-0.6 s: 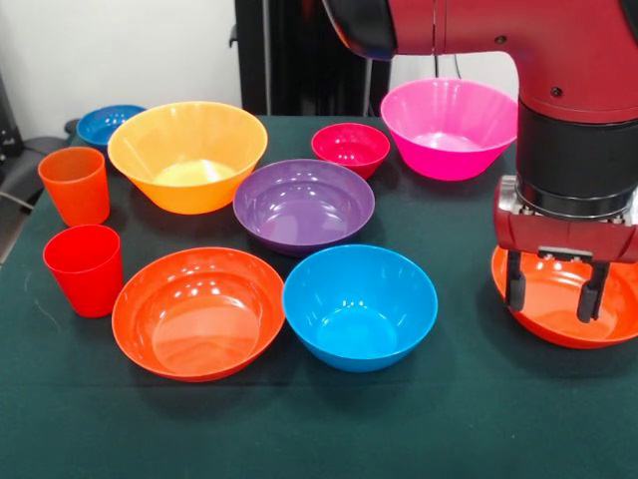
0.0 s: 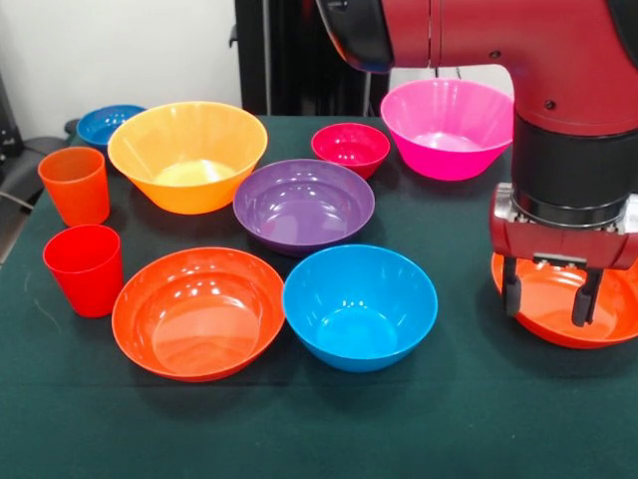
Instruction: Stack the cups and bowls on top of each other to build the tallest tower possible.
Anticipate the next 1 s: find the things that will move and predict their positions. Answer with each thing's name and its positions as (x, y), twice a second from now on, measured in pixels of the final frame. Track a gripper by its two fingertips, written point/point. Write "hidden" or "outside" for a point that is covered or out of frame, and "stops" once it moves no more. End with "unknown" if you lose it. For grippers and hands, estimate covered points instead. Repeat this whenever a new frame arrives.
gripper: (577, 323)/(524, 315) (572, 327)/(520, 318) (564, 339)/(515, 330)

